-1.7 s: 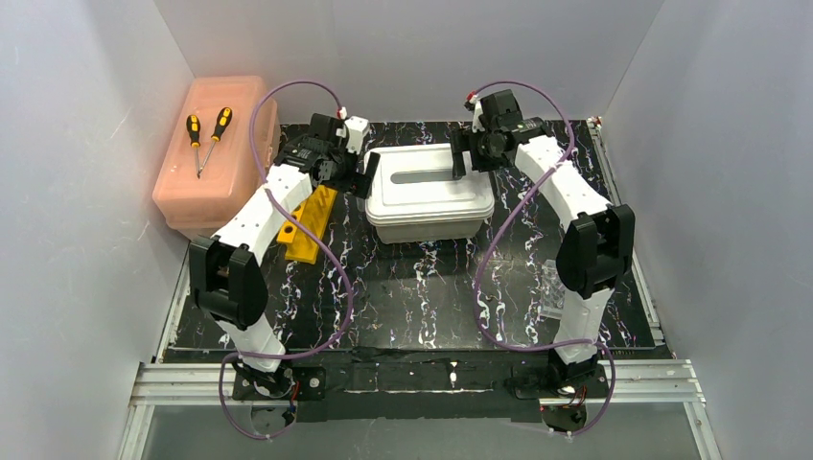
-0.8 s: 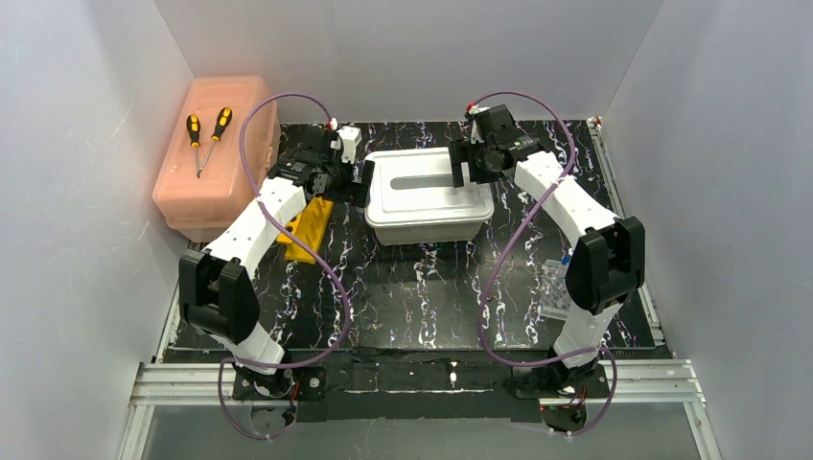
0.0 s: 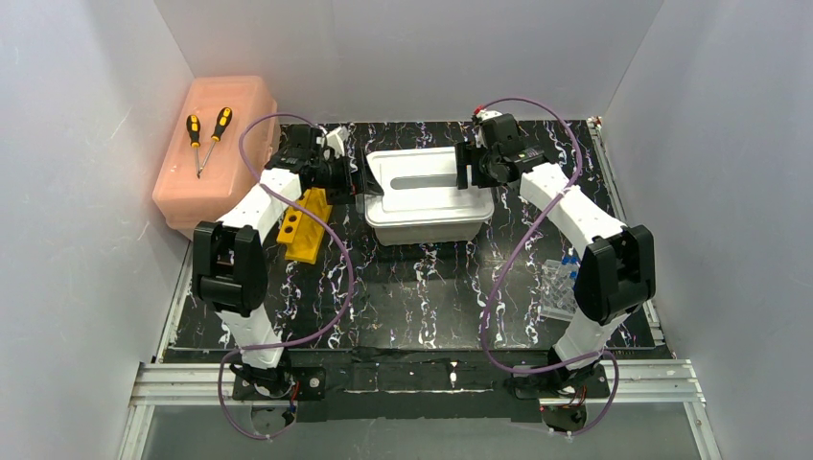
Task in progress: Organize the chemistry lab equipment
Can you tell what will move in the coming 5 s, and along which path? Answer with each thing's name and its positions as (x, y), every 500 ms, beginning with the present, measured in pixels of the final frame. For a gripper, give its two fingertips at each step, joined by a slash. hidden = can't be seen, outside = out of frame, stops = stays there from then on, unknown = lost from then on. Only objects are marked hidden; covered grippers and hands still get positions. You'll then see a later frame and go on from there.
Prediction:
robot's left gripper: (359, 201)/(384, 193) (364, 196)/(379, 190) (360, 190)/(375, 187) (361, 186)/(369, 185) (361, 187)/(374, 185) (362, 186)/(375, 186) (364, 186)/(375, 186) (366, 185)/(380, 187) (371, 192)/(391, 196) (365, 183)/(396, 192) (364, 181)/(395, 190)
robot's right gripper: (459, 183)/(488, 180) (461, 182)/(487, 180) (458, 183)/(483, 180) (457, 183)/(482, 180) (451, 185)/(475, 181) (451, 185)/(475, 182) (452, 186)/(475, 182) (446, 187)/(476, 181) (457, 187)/(493, 181) (496, 198)/(527, 206) (494, 192)/(514, 208)

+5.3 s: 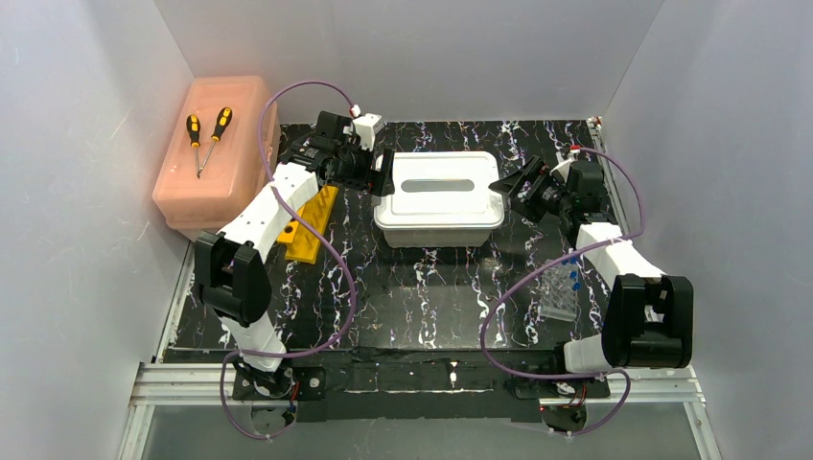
robot's left gripper: (364, 181)/(395, 191) (363, 185)/(394, 195) (362, 188)/(391, 199) (362, 189)/(390, 201) (362, 188)/(390, 200) (356, 184)/(387, 195) (346, 177)/(379, 189) (337, 177)/(370, 189) (325, 173)/(359, 184) (313, 177)/(347, 182) (322, 200)/(353, 205)
robot's right gripper: (490, 185)/(507, 202) (476, 192)/(495, 203) (475, 193)/(493, 197) (477, 195)/(493, 197) (474, 195)/(502, 195) (488, 210)/(523, 211) (507, 273)/(534, 276) (532, 275)/(562, 282) (518, 251)/(552, 260) (501, 196)/(535, 201) (510, 187)/(543, 193)

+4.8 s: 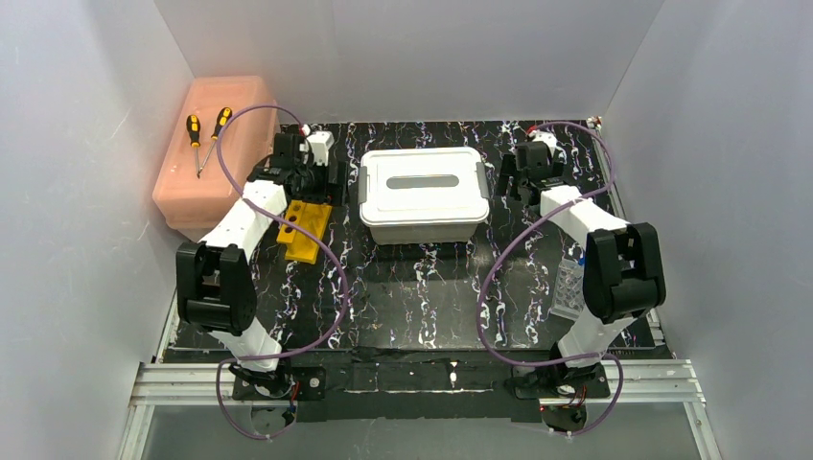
yellow test tube rack: (307, 220) (307, 220) (305, 218) (300, 218) (292, 223) (281, 230) (269, 232) (267, 232) (270, 222) (284, 188) (281, 180)
robot's left gripper: (317, 195)/(350, 199) (325, 204)/(356, 209) (328, 192)/(358, 197) (320, 195)/(351, 199) (309, 204)/(342, 208) (304, 211)/(338, 217) (296, 221)/(330, 227) (295, 227)/(329, 232) (290, 225)/(324, 227) (307, 187)/(336, 187) (307, 211)/(338, 215)
robot's right gripper: (508, 188)/(541, 193) (509, 188)/(542, 193) (515, 200)/(548, 204) (528, 203)/(562, 208) (532, 220)/(565, 224) (532, 223)/(566, 227) (530, 233)/(564, 236) stops

